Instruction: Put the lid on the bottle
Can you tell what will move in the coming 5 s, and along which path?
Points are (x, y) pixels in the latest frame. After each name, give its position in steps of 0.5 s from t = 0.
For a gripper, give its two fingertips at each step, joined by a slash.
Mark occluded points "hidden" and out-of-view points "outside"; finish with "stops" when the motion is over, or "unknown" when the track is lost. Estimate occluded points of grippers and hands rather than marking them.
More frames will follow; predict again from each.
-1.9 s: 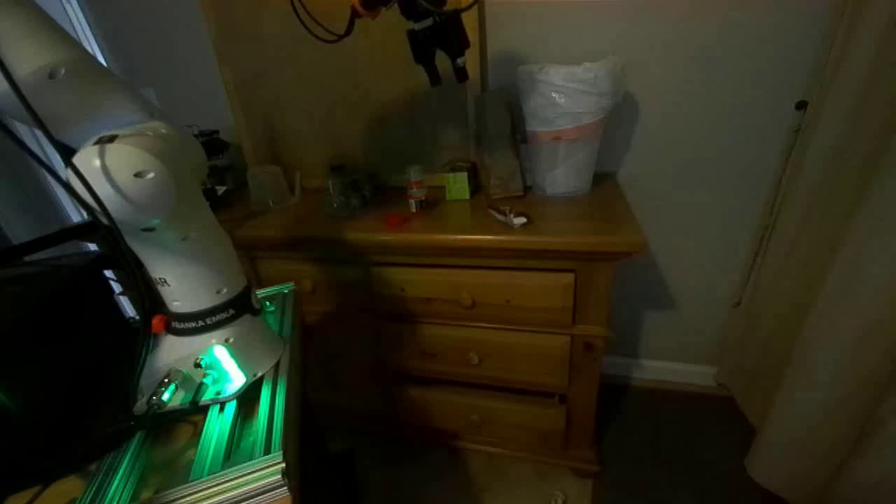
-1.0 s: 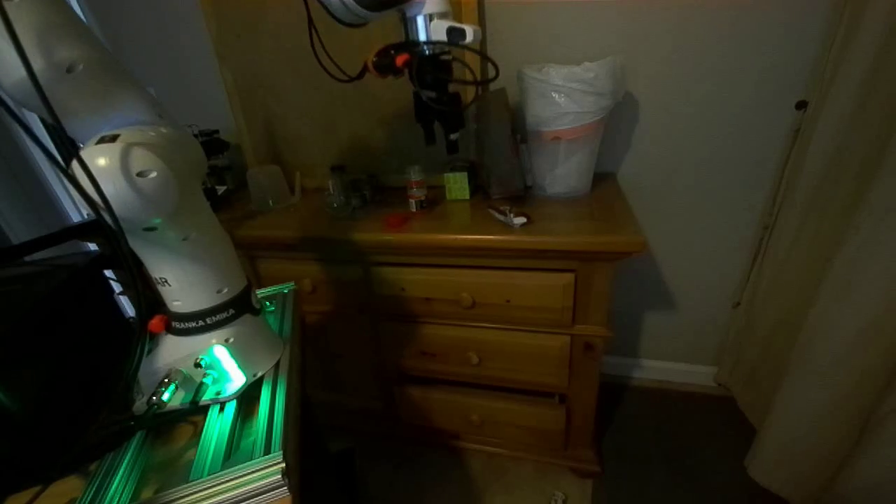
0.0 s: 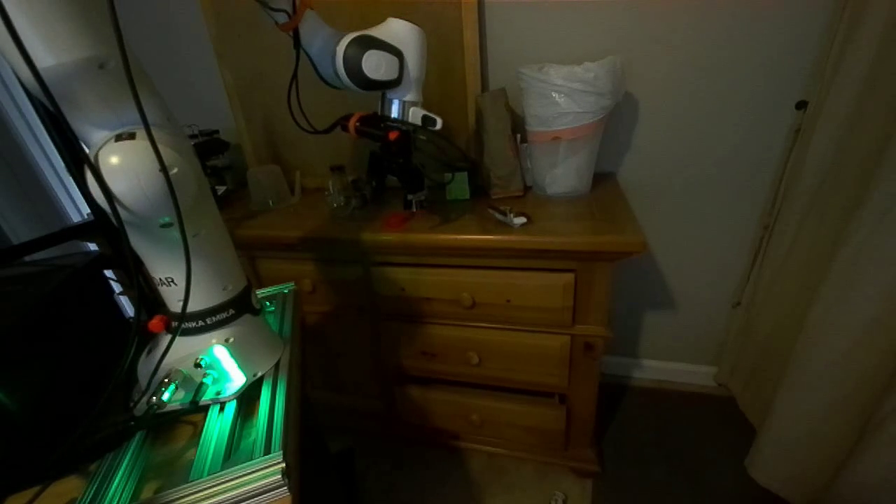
red lid: (396, 220) (396, 220) (396, 220) (396, 220) (398, 219) (400, 218) (399, 199) (395, 165) (396, 150) (405, 159) (408, 160)
gripper: (408, 209)/(382, 199) (403, 200)/(374, 194) (407, 206)/(376, 203) (413, 216)/(383, 213) (411, 221)/(385, 219) (412, 222)/(393, 220) (411, 200)/(392, 200) (408, 166)/(388, 168) (410, 151)/(389, 154) (417, 160)/(397, 162) (420, 158)/(400, 160)

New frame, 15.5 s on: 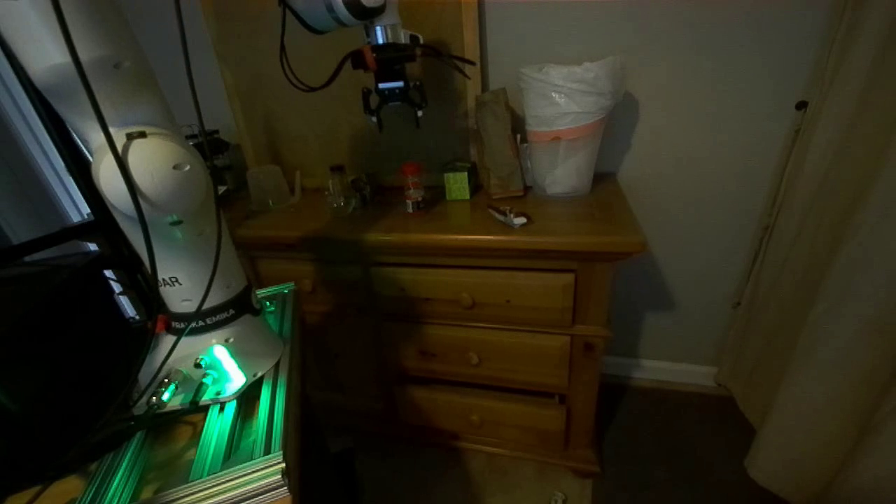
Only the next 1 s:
gripper: (418, 127)/(384, 131) (395, 102)/(361, 109) (374, 100)/(340, 106)

